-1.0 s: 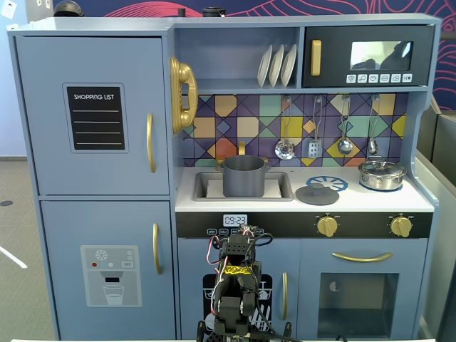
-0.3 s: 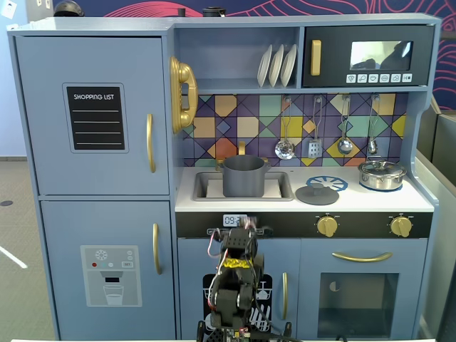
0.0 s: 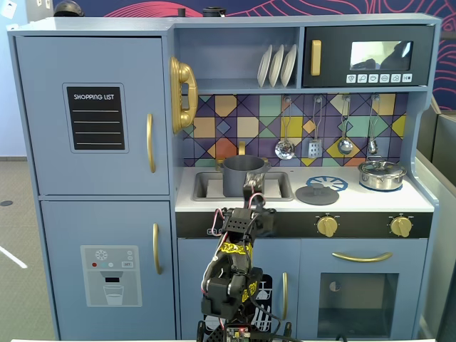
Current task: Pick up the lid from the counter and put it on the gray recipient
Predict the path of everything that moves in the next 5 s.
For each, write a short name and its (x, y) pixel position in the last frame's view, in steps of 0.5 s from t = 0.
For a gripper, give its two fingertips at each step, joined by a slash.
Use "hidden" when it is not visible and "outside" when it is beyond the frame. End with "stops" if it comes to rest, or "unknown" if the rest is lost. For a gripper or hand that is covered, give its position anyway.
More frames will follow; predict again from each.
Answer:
gray round lid: (317, 194) (317, 194) (317, 194) (317, 194) (318, 194) (320, 193) (321, 185) (303, 166) (266, 153) (243, 154) (242, 157)
black robot gripper: (261, 214)/(269, 215) (285, 200)/(298, 201) (299, 192)/(313, 195) (306, 190)/(319, 193) (313, 188)/(324, 191) (316, 187)/(326, 189) (317, 178)/(326, 180) (299, 159)/(308, 161) (262, 146)/(270, 147) (239, 147)/(248, 147) (237, 150)/(247, 150)

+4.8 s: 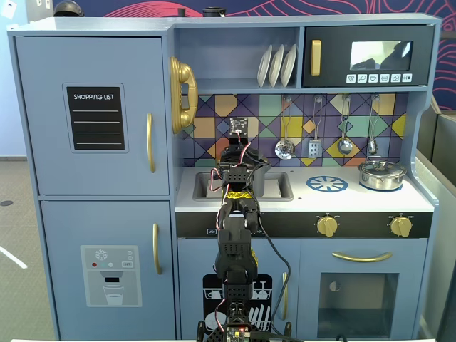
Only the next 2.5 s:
black robot gripper: (237, 149)/(246, 149) (238, 151)/(248, 151) (238, 153)/(250, 154) (238, 153)/(253, 154) (237, 168)/(253, 168) (236, 215)/(251, 216)

